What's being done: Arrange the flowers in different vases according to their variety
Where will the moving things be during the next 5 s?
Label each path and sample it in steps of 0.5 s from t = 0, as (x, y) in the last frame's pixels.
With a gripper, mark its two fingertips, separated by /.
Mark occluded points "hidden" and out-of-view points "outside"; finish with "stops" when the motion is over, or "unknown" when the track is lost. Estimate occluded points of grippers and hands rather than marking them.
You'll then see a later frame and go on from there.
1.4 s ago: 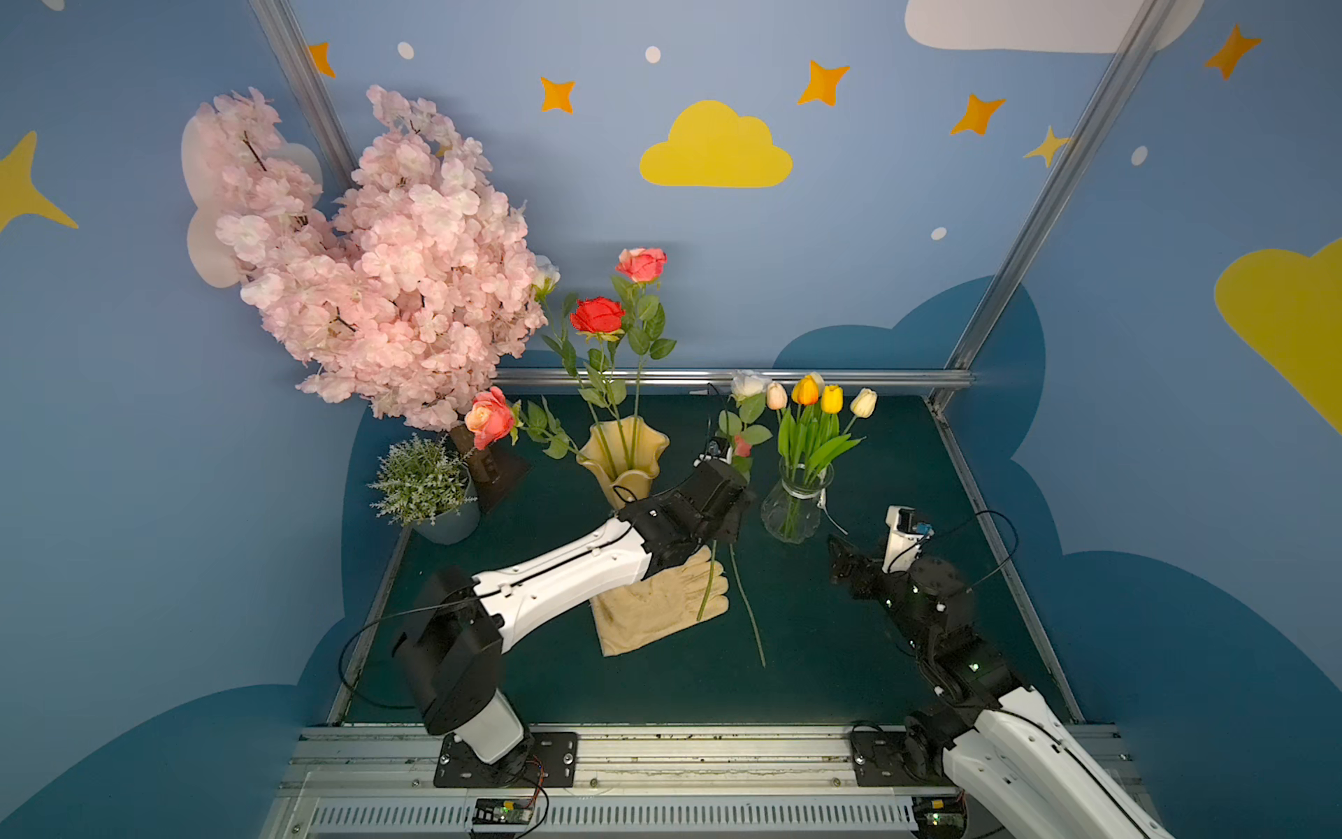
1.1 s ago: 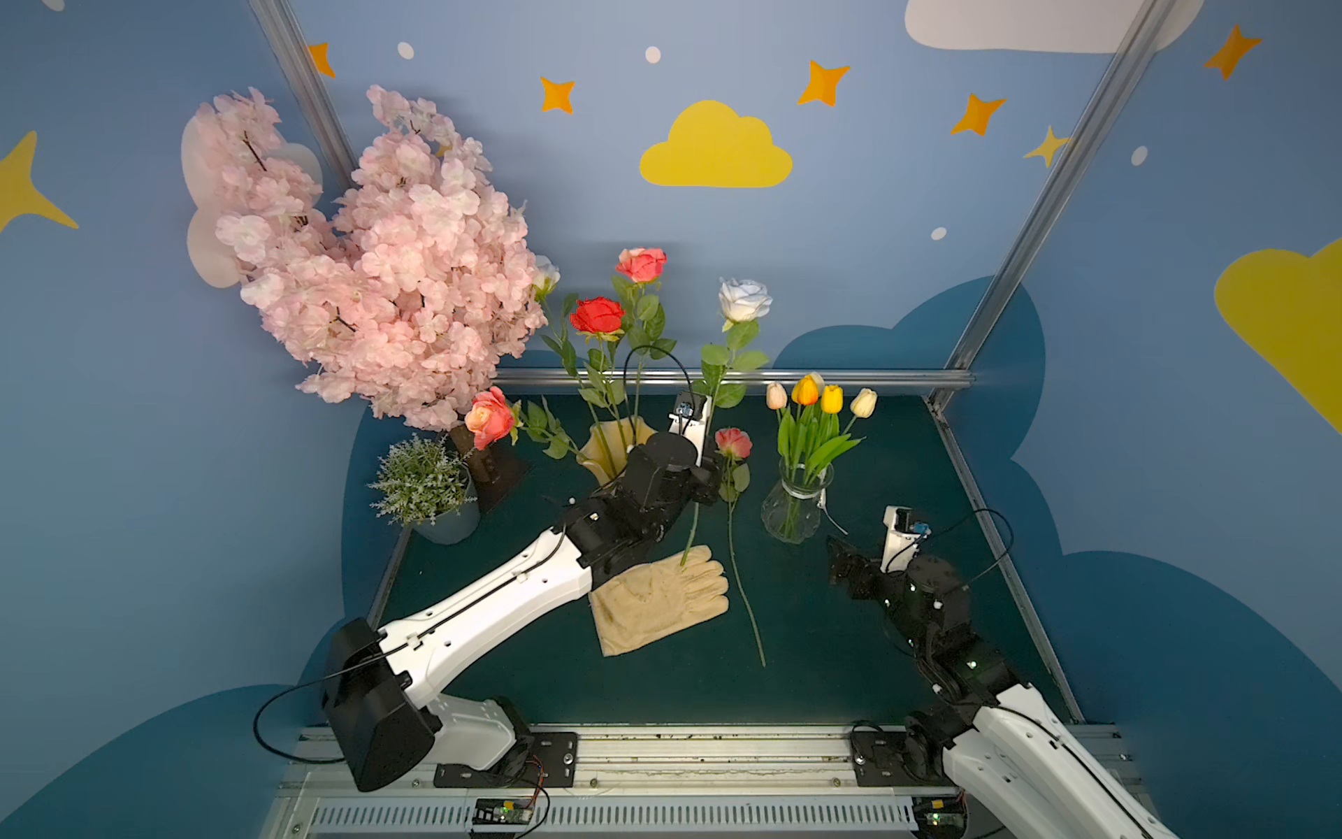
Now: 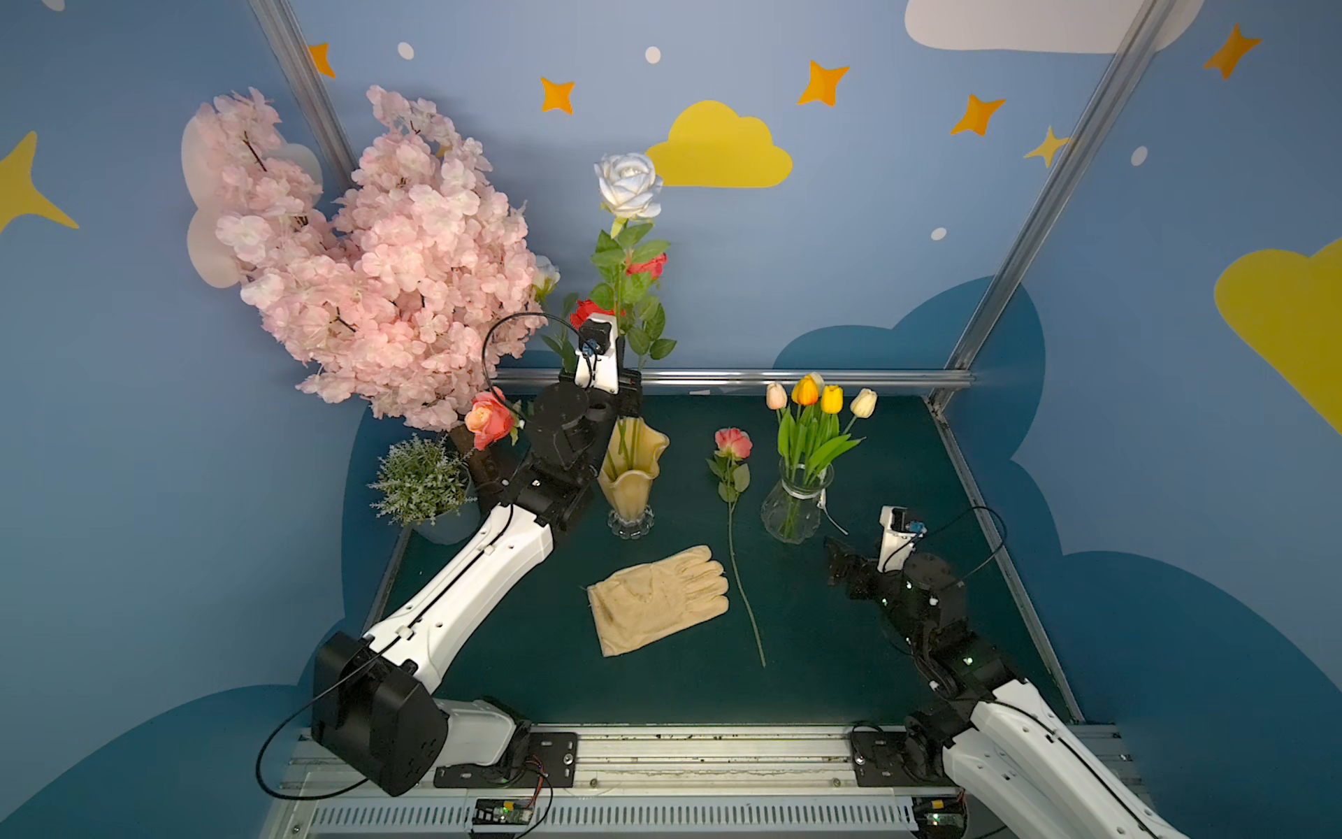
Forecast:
white rose: (625, 298) (637, 392) (651, 402) stops
pink rose: (736, 529) (736, 529) (736, 529) (736, 529) (736, 529) (736, 529) (736, 529) (737, 528) (740, 524) (741, 512) (744, 436)
left gripper: (625, 392)/(635, 392) (623, 430)/(633, 430) (611, 428)/(635, 414) (610, 512)/(633, 497) (612, 565)/(633, 549) stops
right gripper: (826, 571)/(828, 539) (822, 572)/(822, 541) (816, 575)/(812, 543) (793, 582)/(788, 552) (765, 574)/(759, 546) (739, 555)/(739, 534) (724, 542)/(742, 539) (720, 529)/(738, 529) (728, 520)/(738, 518) (730, 511)/(740, 508) (736, 457)/(738, 449)

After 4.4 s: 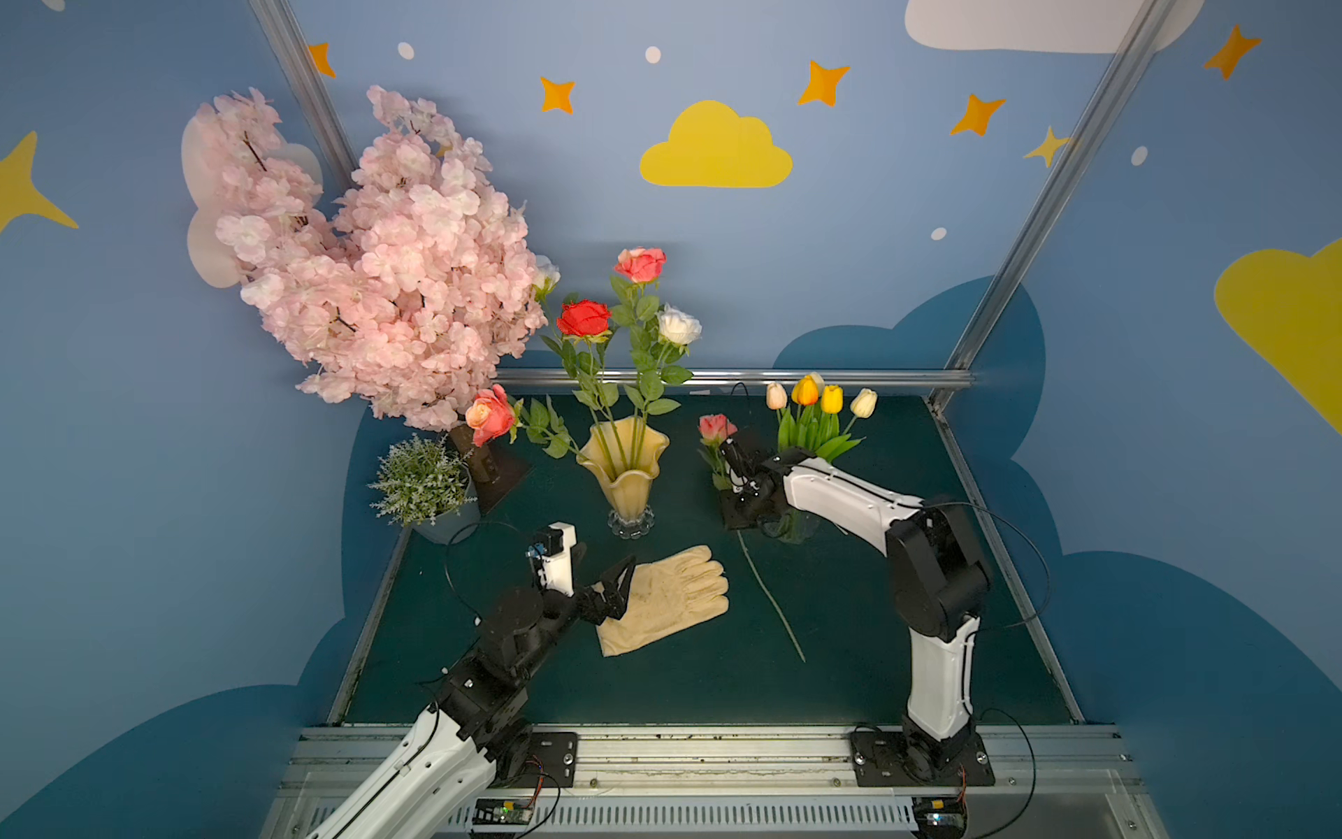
pink rose: (740, 522) (744, 446) (746, 345) (683, 288) (631, 340) (578, 384) (528, 426) stops
left gripper: (614, 571)/(635, 556) (614, 571)/(635, 556) (614, 571)/(635, 556) (614, 571)/(635, 556) (610, 566)/(631, 550) (584, 568)/(604, 552) (558, 569)/(577, 554) (528, 549)/(547, 561) (516, 534)/(533, 557) (547, 522)/(554, 549) (570, 517)/(571, 547)
right gripper: (730, 518)/(740, 516) (735, 464)/(738, 457) (723, 386)/(727, 378) (652, 339)/(658, 331) (608, 369)/(614, 361) (693, 442)/(694, 424) (776, 512)/(772, 484) (839, 543)/(845, 514) (878, 554)/(892, 526) (862, 554)/(870, 526) (849, 536)/(853, 508)

